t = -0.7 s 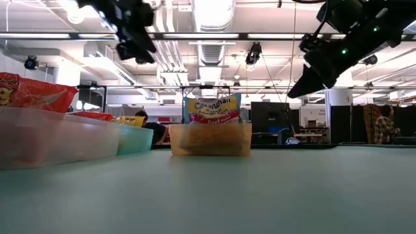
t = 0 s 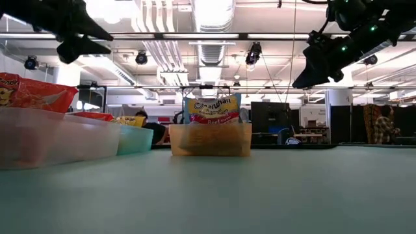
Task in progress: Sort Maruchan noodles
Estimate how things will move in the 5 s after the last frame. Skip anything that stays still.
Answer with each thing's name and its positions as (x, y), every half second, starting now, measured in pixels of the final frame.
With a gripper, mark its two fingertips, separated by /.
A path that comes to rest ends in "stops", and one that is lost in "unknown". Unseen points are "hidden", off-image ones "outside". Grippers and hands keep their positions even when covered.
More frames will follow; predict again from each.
robot's left gripper: (112, 52)/(114, 41) (119, 72)/(121, 60) (120, 85)/(122, 74) (118, 94)/(121, 84) (119, 96)/(121, 86) (118, 88)/(120, 78) (114, 68)/(114, 56) stops
robot's right gripper: (295, 87)/(299, 87) (295, 87)/(299, 88) (296, 87)/(299, 89) (296, 88)/(299, 88) (296, 87)/(299, 88) (301, 70)/(304, 72) (314, 62)/(317, 64) (324, 79)/(326, 81) (324, 87)/(327, 89) (324, 92)/(326, 93) (324, 92)/(326, 93)

